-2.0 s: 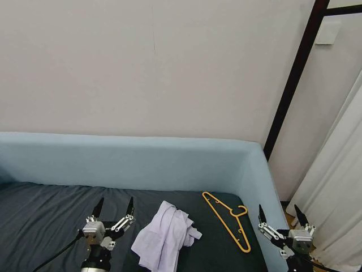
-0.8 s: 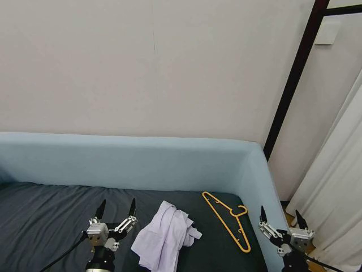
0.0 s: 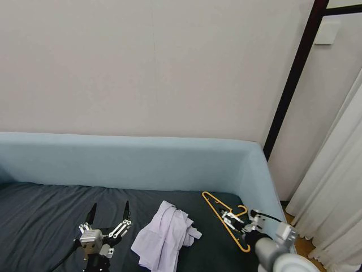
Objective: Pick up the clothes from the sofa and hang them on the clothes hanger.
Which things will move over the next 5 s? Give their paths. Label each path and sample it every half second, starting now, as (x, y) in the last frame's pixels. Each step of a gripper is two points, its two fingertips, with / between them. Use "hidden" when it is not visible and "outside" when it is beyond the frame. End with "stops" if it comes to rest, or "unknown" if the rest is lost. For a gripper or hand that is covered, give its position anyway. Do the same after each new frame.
lavender shirt: (165, 238) (165, 238) (165, 238) (165, 238) (165, 237) (171, 230) (188, 168) (199, 156) (201, 203) (200, 224) (198, 226)
robot's left gripper: (97, 205)/(126, 203) (87, 206)/(119, 203) (88, 210)/(120, 207) (88, 212)/(119, 208) (89, 213)/(120, 209) (87, 218)/(118, 214) (83, 215)/(114, 212) (77, 216)/(109, 212) (69, 219)/(101, 215) (59, 222)/(93, 218) (59, 222)/(92, 218)
robot's right gripper: (239, 221)/(222, 209) (208, 227)/(194, 216) (194, 229)/(181, 217) (185, 224)/(178, 218) (182, 219)/(182, 219) (181, 196)/(181, 195) (191, 128)/(191, 128) (223, 44)/(223, 44) (192, 178)/(192, 178) (177, 252)/(177, 253) (173, 234)/(164, 235)

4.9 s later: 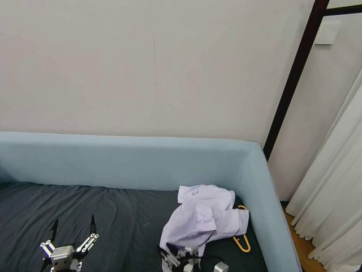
lavender shirt: (199, 226) (197, 228) (197, 228) (197, 228) (197, 228) (209, 205) (205, 199) (201, 193) (199, 222) (197, 232) (194, 243)
robot's left gripper: (58, 222)/(91, 218) (62, 221)/(95, 217) (64, 221)/(96, 218) (64, 221)/(96, 217) (65, 221)/(96, 218) (62, 219)/(94, 215) (55, 219)/(89, 214) (55, 220)/(89, 215) (33, 223)/(69, 217) (16, 231)/(54, 222) (17, 235)/(54, 227)
robot's right gripper: (168, 250)/(160, 253) (185, 245)/(167, 246) (218, 236)/(201, 229) (211, 231)/(198, 227) (208, 225)/(204, 224) (200, 138)/(200, 138) (220, 43)/(220, 43) outside (164, 183)/(164, 183) (146, 253)/(146, 254) (147, 256)/(134, 264)

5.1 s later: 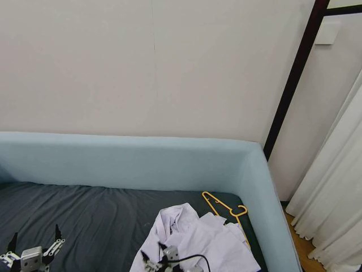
lavender shirt: (193, 245) (193, 245) (192, 245) (192, 245) (191, 244) (184, 241) (183, 197) (202, 220) (208, 236) stops
robot's left gripper: (17, 235)/(54, 227) (22, 236)/(59, 227) (20, 240)/(57, 230) (21, 240)/(58, 231) (24, 239)/(61, 230) (25, 238)/(61, 229) (32, 233)/(68, 226) (40, 231)/(73, 225) (40, 233)/(74, 226) (38, 232)/(72, 225) (41, 233)/(75, 226)
robot's right gripper: (155, 247)/(140, 255) (178, 225)/(162, 237) (191, 210)/(177, 219) (200, 216)/(188, 224) (198, 219)/(193, 222) (191, 208)/(190, 208) (188, 143)/(188, 144) (195, 188)/(195, 188) (212, 244)/(211, 244) (216, 241)/(204, 248) (197, 230)/(182, 247)

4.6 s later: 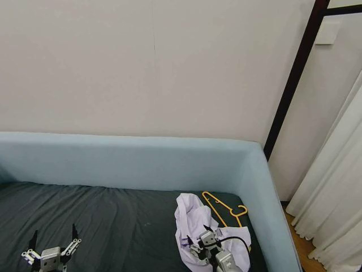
lavender shirt: (209, 239) (209, 239) (209, 239) (209, 239) (209, 239) (207, 239) (195, 231) (177, 216) (155, 211) (157, 201) (158, 197)
robot's left gripper: (37, 232)/(72, 225) (41, 233)/(75, 226) (33, 237)/(68, 229) (35, 237)/(70, 229) (36, 237)/(70, 229) (36, 236)/(71, 229) (57, 218)/(87, 211) (83, 211)/(109, 209) (107, 219)/(130, 223) (109, 228)/(132, 233) (131, 232)/(151, 242)
robot's right gripper: (211, 234)/(197, 242) (196, 231)/(183, 250) (195, 232)/(188, 253) (194, 229)/(188, 246) (191, 235)/(189, 240) (188, 230)/(188, 230) (175, 181)/(175, 181) (151, 142)/(151, 142) (133, 128)/(133, 128) (136, 109)/(136, 109) (139, 99)/(139, 99)

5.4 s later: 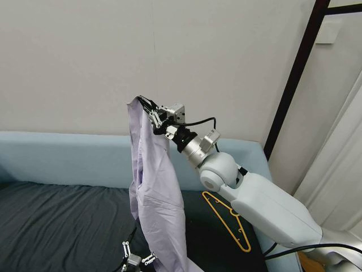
lavender shirt: (159, 194) (159, 192) (157, 192) (153, 193) (158, 194) (158, 194) (159, 196) (158, 197) (157, 194) (143, 183) (127, 169)
robot's left gripper: (137, 230)/(158, 239) (114, 219)/(137, 223) (102, 205)/(125, 207) (87, 199)/(112, 198) (104, 195)/(128, 196) (116, 204)/(138, 207) (114, 199)/(138, 201) (112, 198)/(123, 198) (108, 193)/(108, 193) (82, 152)/(82, 152) (26, 62)/(26, 62)
robot's right gripper: (141, 98)/(141, 98) (145, 95)/(145, 95) (151, 96)/(151, 96) (158, 90)/(158, 90) (149, 92)/(149, 92) (151, 92)/(151, 92) (152, 98)/(152, 98) (164, 97)/(164, 97) (173, 96)/(173, 96) (179, 91)/(179, 91) (189, 73)/(189, 73)

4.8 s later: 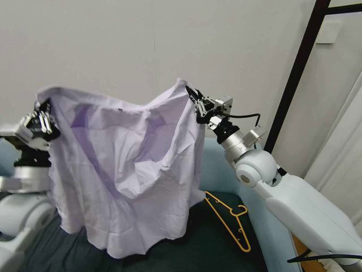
lavender shirt: (126, 167) (128, 171) (145, 182) (150, 216) (150, 224) (148, 225) (146, 226) stops
robot's left gripper: (45, 96)/(45, 96) (43, 93)/(44, 93) (60, 118)/(60, 118) (96, 179)/(96, 179) (107, 186)/(107, 186) (101, 171)/(101, 171) stops
robot's right gripper: (188, 88)/(188, 88) (188, 84)/(188, 84) (187, 106)/(187, 106) (189, 172)/(189, 172) (187, 190)/(184, 191) (225, 212)/(212, 215) (237, 213)/(221, 219) (246, 216)/(229, 219) (250, 223)/(233, 224) (242, 226)/(235, 226) (240, 224)/(240, 224)

